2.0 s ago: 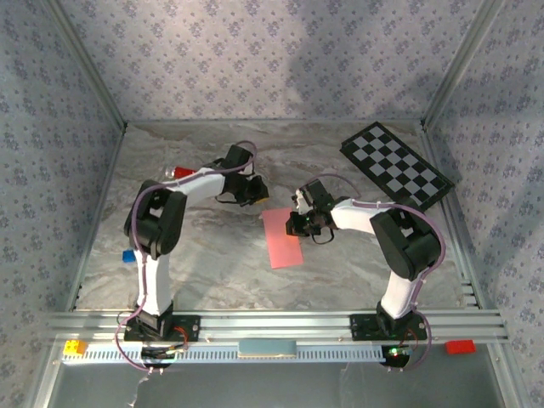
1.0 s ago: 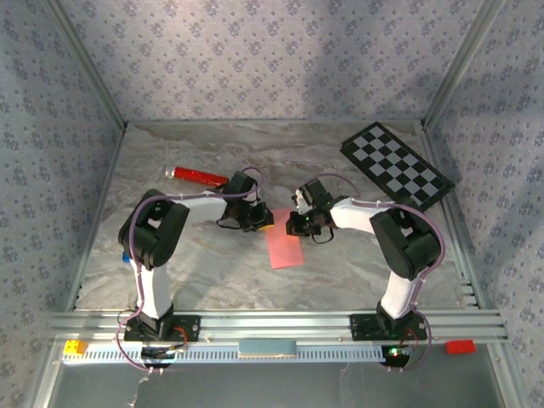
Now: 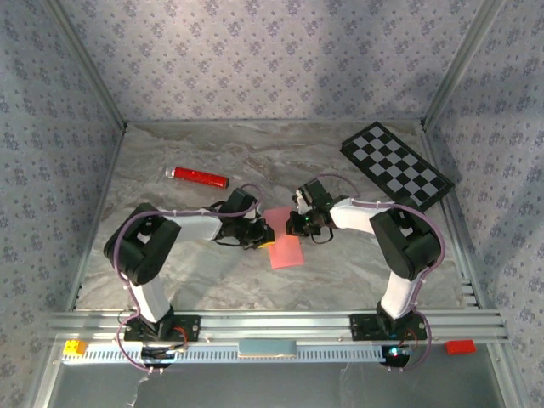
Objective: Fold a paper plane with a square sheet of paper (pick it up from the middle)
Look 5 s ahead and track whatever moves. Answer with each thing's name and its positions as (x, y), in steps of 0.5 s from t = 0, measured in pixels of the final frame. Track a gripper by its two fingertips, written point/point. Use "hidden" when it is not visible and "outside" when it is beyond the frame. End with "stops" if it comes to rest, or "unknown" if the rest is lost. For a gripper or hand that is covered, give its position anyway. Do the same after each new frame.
robot's left gripper: (272, 243)/(275, 241) (276, 259)/(279, 258) (272, 261)/(274, 260) (267, 222)/(268, 221) (268, 227)/(270, 226) (267, 221)/(269, 219) (272, 213)/(275, 212) (270, 219)/(272, 218) stops
robot's right gripper: (289, 233)/(289, 233) (289, 233)/(289, 233) (288, 233)/(289, 233) (288, 233)/(288, 233) (288, 233)/(288, 233) (286, 234)/(290, 235) (299, 240)/(307, 243) (296, 254)/(306, 259) (294, 258)/(304, 263) (294, 260)/(303, 264) (291, 258)/(299, 262)

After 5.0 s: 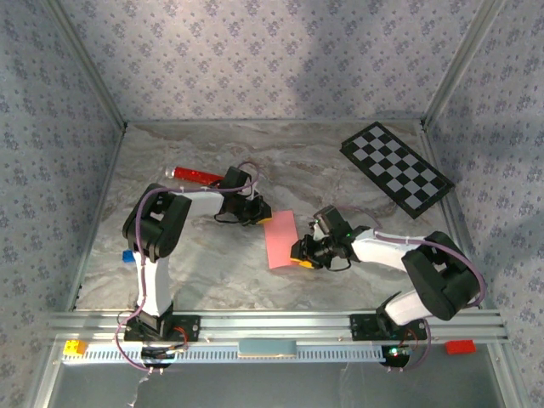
robot's left gripper: (270, 219)/(272, 218) (270, 219)/(272, 218) (270, 219)/(272, 218) (270, 219)/(272, 218) (270, 219)/(272, 218) (270, 219)/(275, 216) (263, 199)/(273, 196) (257, 215)/(267, 215) (273, 238)/(288, 250) (287, 250)/(300, 266) (288, 249)/(298, 264)
robot's right gripper: (291, 257)/(299, 262) (290, 257)/(299, 261) (290, 255)/(299, 259) (286, 240)/(296, 246) (285, 238)/(292, 242) (289, 242)/(290, 242) (292, 236)/(292, 237) (290, 231)/(291, 233) (291, 234)/(291, 235) stops

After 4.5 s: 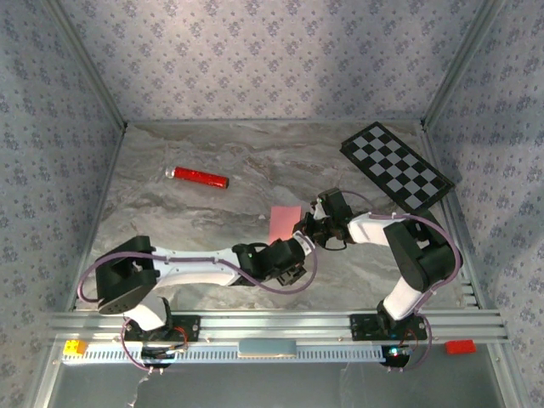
robot's left gripper: (287, 250)/(300, 266) (287, 249)/(298, 264) (291, 253)/(296, 260) (293, 254)/(293, 254) (290, 245)/(290, 245) (291, 243)/(291, 243) (290, 244)/(292, 244) (289, 242)/(289, 242) (288, 243)/(288, 243) (283, 242)/(283, 242) (282, 238)/(282, 238)
robot's right gripper: (292, 235)/(292, 235) (292, 235)/(292, 235) (292, 235)/(292, 235) (292, 235)/(293, 236) (303, 225)/(311, 230) (302, 240)/(304, 241) (293, 243)/(294, 244) (293, 243)/(294, 244) (297, 251)/(297, 251) stops

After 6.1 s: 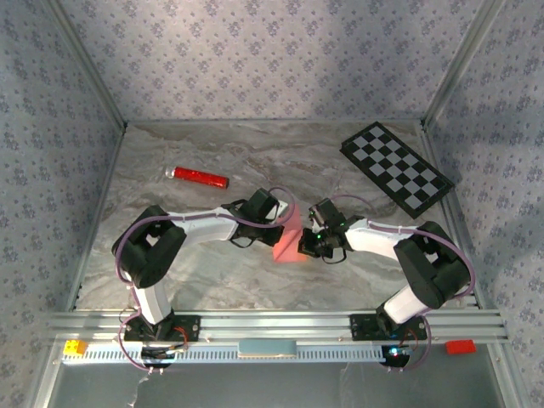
robot's right gripper: (300, 251)/(301, 252) (300, 251)/(301, 252) (301, 251)/(301, 251) (301, 251)/(301, 251) (301, 251)/(301, 251) (301, 245)/(302, 245) (289, 240)/(289, 240) (284, 238)/(284, 238) (287, 236)/(287, 236) (282, 238)/(283, 238) (283, 241)/(283, 241)

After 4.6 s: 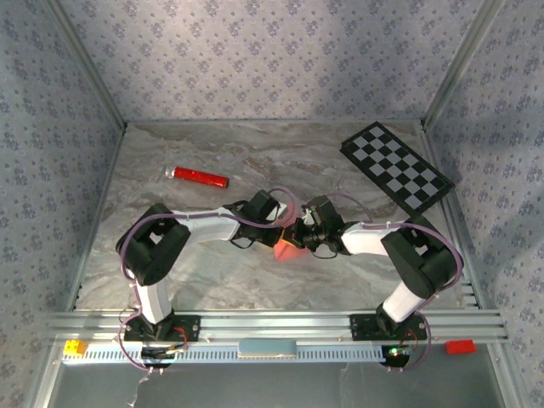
robot's left gripper: (277, 237)/(277, 237) (276, 237)/(276, 237) (277, 237)/(277, 237) (278, 236)/(278, 236) (277, 236)/(277, 236) (278, 236)/(278, 236) (278, 236)/(278, 236) (278, 236)/(278, 236) (269, 218)/(276, 219) (289, 238)/(289, 238) (289, 247)/(290, 247)
robot's right gripper: (282, 238)/(282, 238) (284, 242)/(284, 242) (286, 238)/(286, 238) (289, 234)/(289, 234) (296, 230)/(296, 230) (305, 230)/(305, 230) (293, 221)/(293, 221) (292, 235)/(292, 235) stops

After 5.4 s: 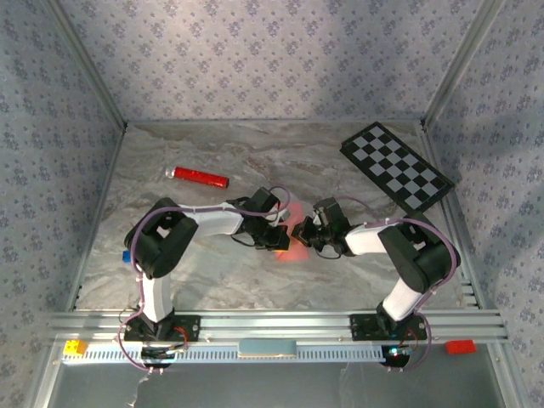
robot's left gripper: (288, 250)/(288, 250) (285, 254)/(285, 254) (276, 260)/(276, 260) (281, 247)/(281, 247) (286, 250)/(286, 250) (284, 253)/(284, 253) (284, 253)/(284, 253) (283, 253)/(283, 253) (282, 252)/(282, 252) (294, 240)/(294, 240) (288, 250)/(288, 250)
robot's right gripper: (292, 235)/(293, 235) (293, 235)/(293, 235) (293, 235)/(293, 235) (294, 235)/(294, 235) (294, 235)/(294, 235) (288, 235)/(288, 235) (299, 232)/(300, 232) (297, 224)/(297, 224) (297, 233)/(297, 234) stops

